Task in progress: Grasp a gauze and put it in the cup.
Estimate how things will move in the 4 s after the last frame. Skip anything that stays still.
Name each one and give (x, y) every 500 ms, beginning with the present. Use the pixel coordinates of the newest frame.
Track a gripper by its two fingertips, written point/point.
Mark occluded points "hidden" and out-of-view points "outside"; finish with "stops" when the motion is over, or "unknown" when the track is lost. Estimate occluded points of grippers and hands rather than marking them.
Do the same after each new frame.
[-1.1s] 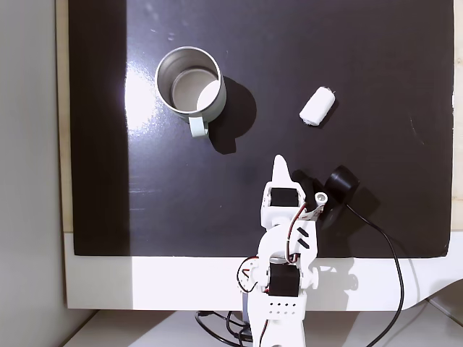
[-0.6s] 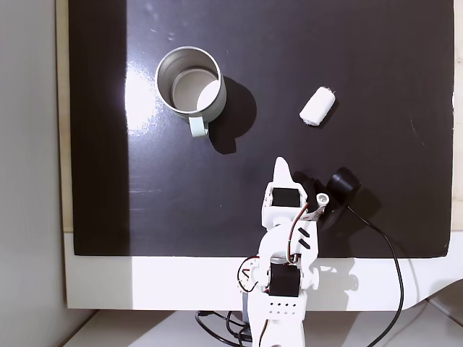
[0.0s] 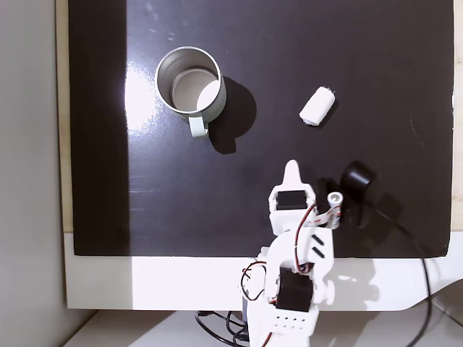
gripper: (294, 162)/(294, 162) (332, 132)/(326, 115) (331, 128)/(312, 105) (332, 114)/(313, 92) (315, 115)/(296, 95) (312, 116)/(309, 113) (317, 96)/(313, 92) (284, 94)/(279, 90) (203, 95)/(198, 91)

